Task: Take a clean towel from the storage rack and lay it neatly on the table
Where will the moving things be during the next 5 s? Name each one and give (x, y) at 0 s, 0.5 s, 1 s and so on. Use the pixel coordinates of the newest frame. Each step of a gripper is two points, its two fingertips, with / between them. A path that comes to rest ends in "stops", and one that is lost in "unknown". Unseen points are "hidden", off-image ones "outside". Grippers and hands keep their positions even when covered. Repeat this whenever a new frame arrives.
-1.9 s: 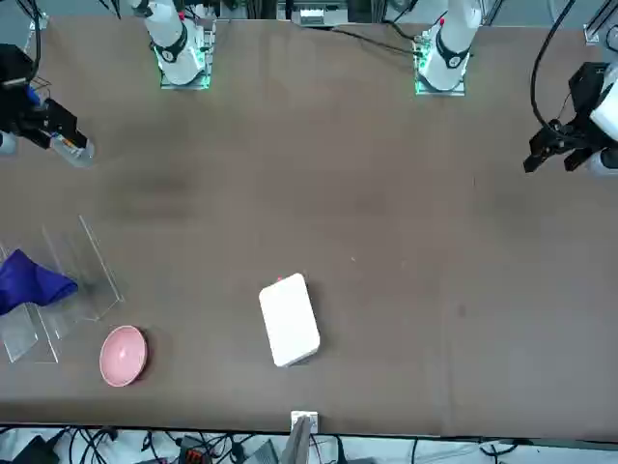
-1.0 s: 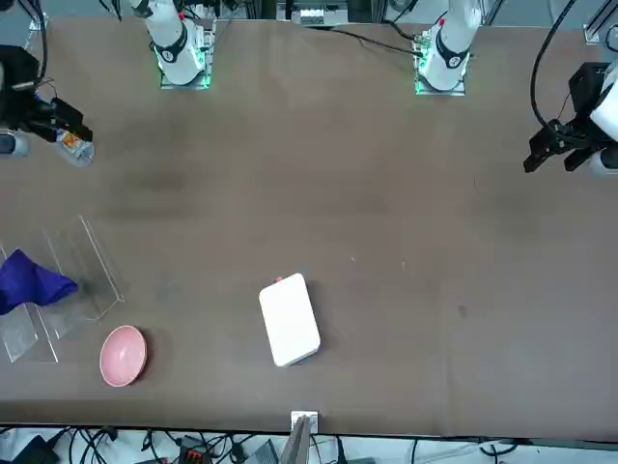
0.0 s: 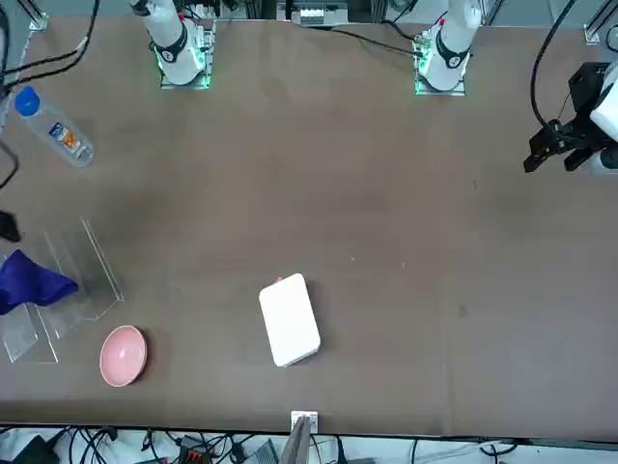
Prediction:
purple towel: (29, 283) (29, 283) (29, 283) (29, 283) (29, 283) (33, 285) (71, 276) (124, 236) (166, 225) (194, 219) (169, 214)
left gripper: (14, 224)/(18, 240) outside outside outside (2, 275)/(1, 294) (10, 286)/(9, 295) (47, 263)/(45, 269) (97, 220)/(96, 225) (153, 201)/(152, 206) (180, 194)/(179, 199) (146, 200)/(145, 205)

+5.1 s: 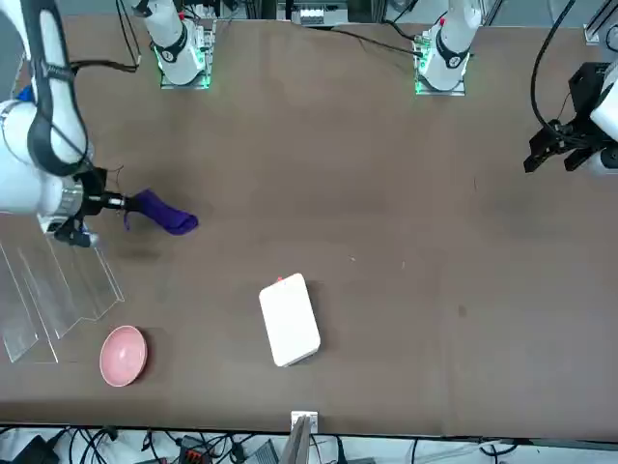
purple towel: (163, 213) (156, 225) (150, 229) stops
left gripper: (138, 202)/(137, 207) (132, 230)/(131, 235) (124, 241)/(122, 246) (130, 250)/(128, 255) (124, 263)/(122, 268) (123, 255)/(121, 260) (125, 253)/(123, 258) (123, 257)/(121, 262) stops

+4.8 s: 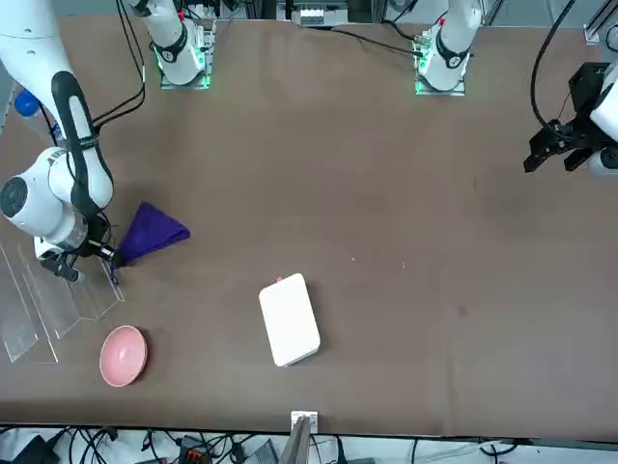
purple towel: (150, 234) (150, 234) (149, 235) (149, 236) (151, 228) (154, 220) (158, 214) stops
left gripper: (127, 259)/(122, 265) (124, 260)/(119, 266) (120, 252)/(116, 258) (135, 226)/(134, 232) (155, 188)/(154, 193) (167, 166)/(167, 171) (175, 153)/(175, 158) (178, 148)/(177, 153) (173, 157)/(172, 164) (179, 179)/(176, 185) (190, 203)/(185, 209)

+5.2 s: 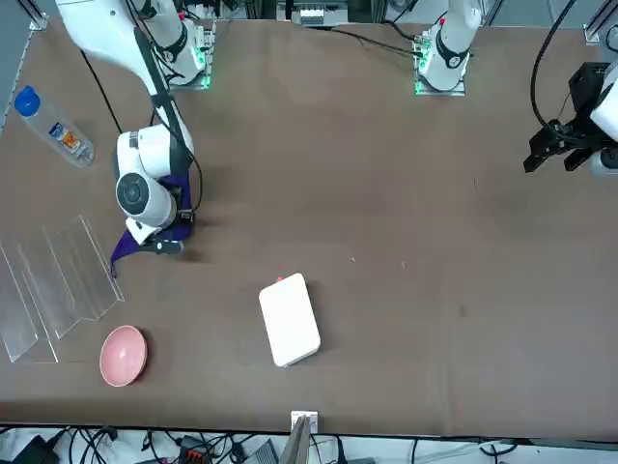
left gripper: (195, 215)/(189, 220) (197, 220)/(191, 226) (196, 221)/(190, 227) (196, 223)/(190, 229) stops

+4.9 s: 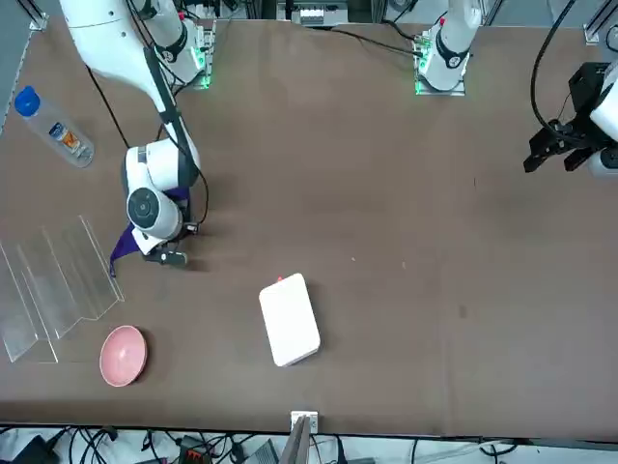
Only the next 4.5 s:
purple towel: (159, 211) (159, 211) (158, 209) (158, 207) (153, 202) (147, 192) stops
left gripper: (195, 228)/(193, 232) (192, 225)/(190, 229) (174, 211)/(172, 215) (155, 196)/(154, 200) (138, 177)/(137, 181) (123, 158)/(122, 162) (122, 156)/(120, 160) (126, 157)/(122, 163) (117, 165)/(114, 172) (113, 169)/(110, 177)

